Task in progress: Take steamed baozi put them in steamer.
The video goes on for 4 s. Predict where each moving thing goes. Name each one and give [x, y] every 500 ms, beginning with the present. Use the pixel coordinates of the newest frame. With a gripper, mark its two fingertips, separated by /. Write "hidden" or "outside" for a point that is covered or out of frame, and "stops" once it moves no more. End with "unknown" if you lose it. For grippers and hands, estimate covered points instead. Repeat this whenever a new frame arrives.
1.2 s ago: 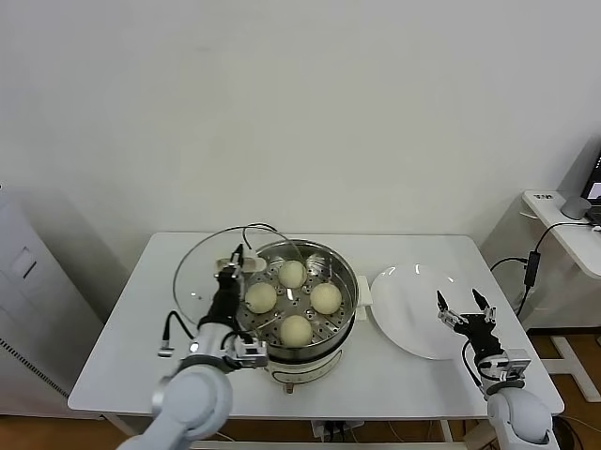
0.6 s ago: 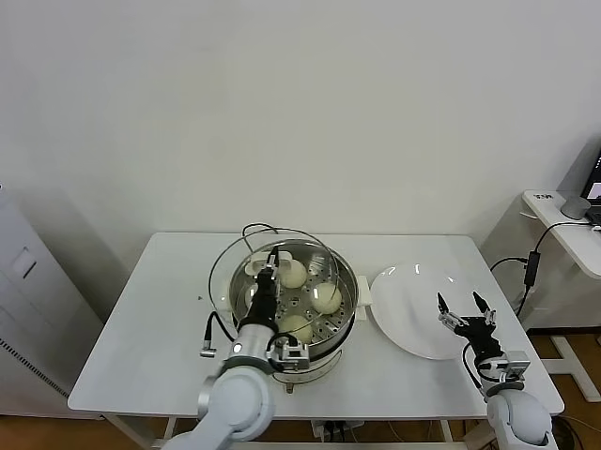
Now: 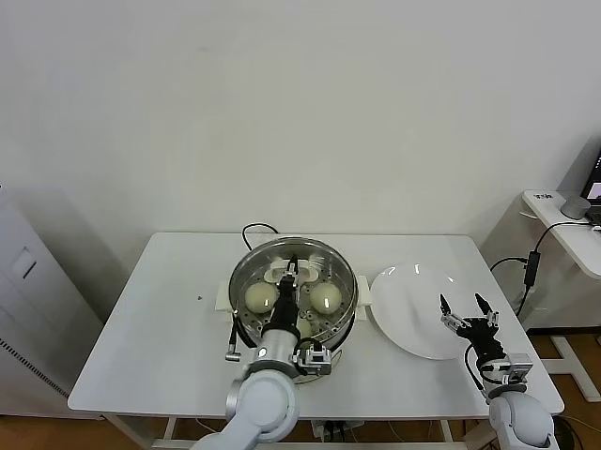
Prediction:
robot's left gripper: [290, 254]/[290, 256] [295, 258]/[295, 259] [295, 262]/[295, 264] [286, 264]/[289, 275] [278, 242]/[302, 276] [170, 229]/[210, 240] [136, 268]/[172, 270] [149, 294]/[183, 296] [150, 300]/[184, 301]

